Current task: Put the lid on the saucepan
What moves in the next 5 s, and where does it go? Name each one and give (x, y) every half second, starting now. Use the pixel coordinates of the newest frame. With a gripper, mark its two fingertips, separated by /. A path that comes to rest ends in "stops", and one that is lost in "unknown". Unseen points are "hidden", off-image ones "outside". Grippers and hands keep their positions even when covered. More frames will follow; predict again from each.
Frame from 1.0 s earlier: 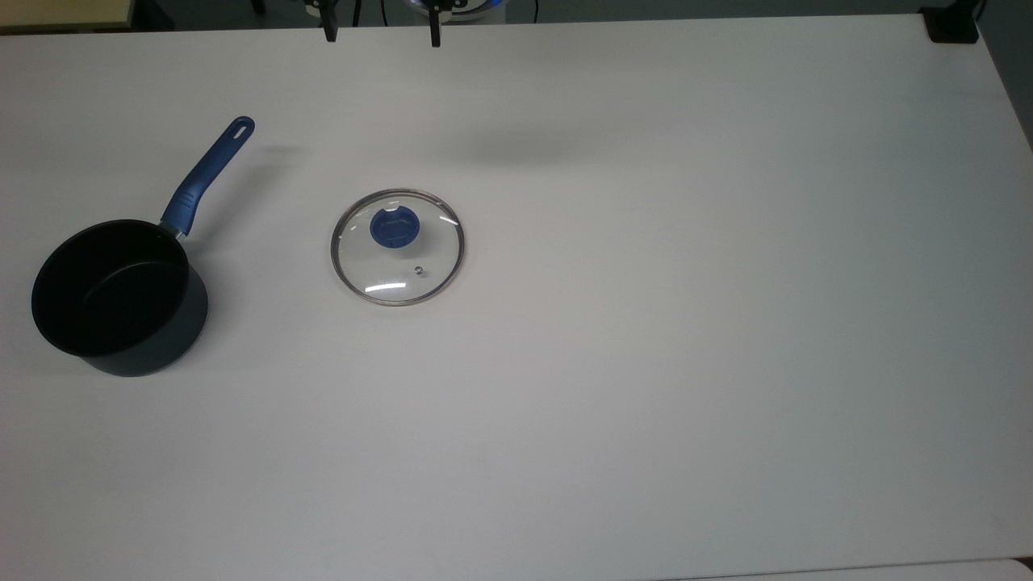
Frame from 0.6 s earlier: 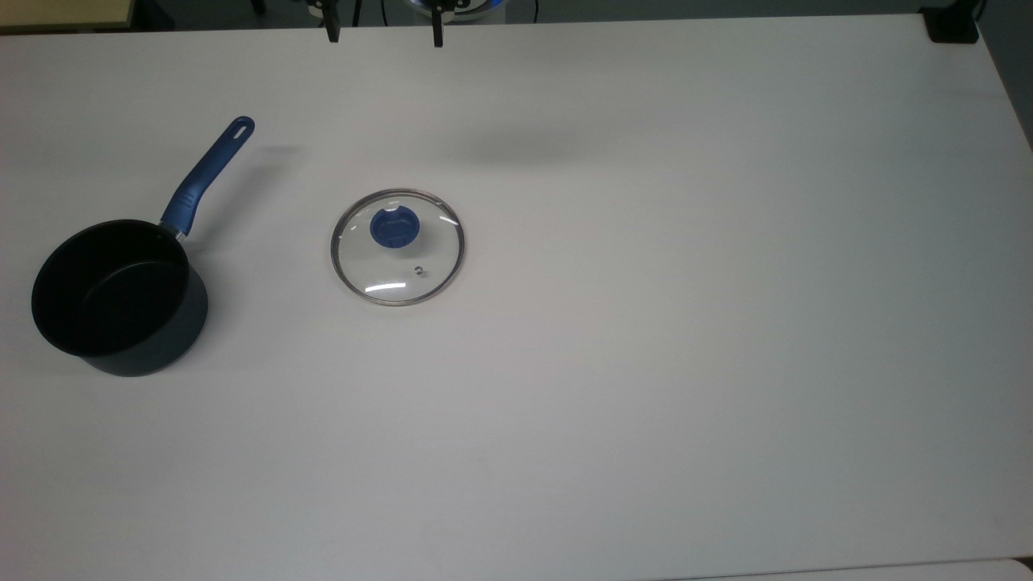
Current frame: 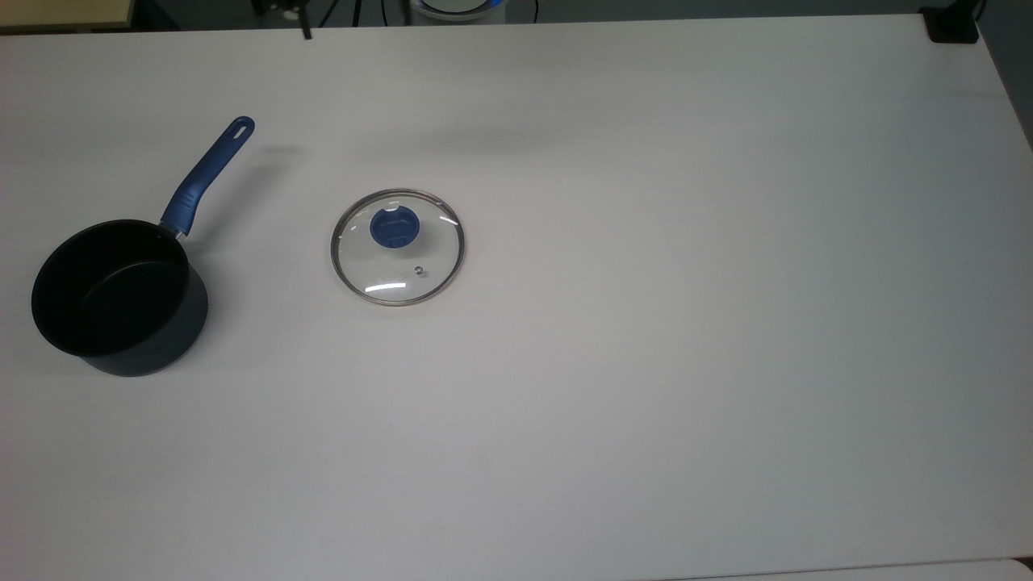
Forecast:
glass lid with blue knob: (397, 245) (397, 245) (397, 245) (405, 245) (344, 245) (226, 251) (118, 276) (111, 282) (106, 288) stops
gripper: (312, 35)/(403, 22) (326, 165)/(404, 172) (366, 223)/(437, 227) (386, 235)/(433, 238) (350, 231)/(402, 237) (151, 208)/(211, 217) (79, 247)/(136, 259) (83, 256)/(138, 267) (77, 263)/(132, 275) stops

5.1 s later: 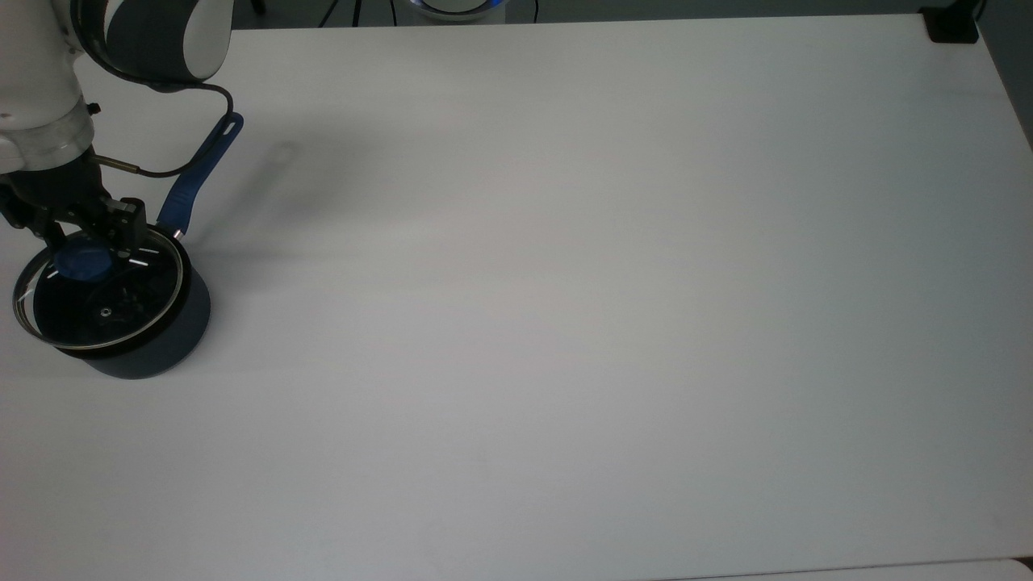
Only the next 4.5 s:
gripper: (69, 260)/(124, 273) (66, 248)/(121, 260) (76, 247)/(130, 259) (72, 246)/(126, 258) (70, 245)/(124, 258) (65, 248)/(119, 261) (72, 251)/(126, 264) (57, 246)/(135, 267) (37, 190)/(118, 215) (196, 45)/(286, 60)

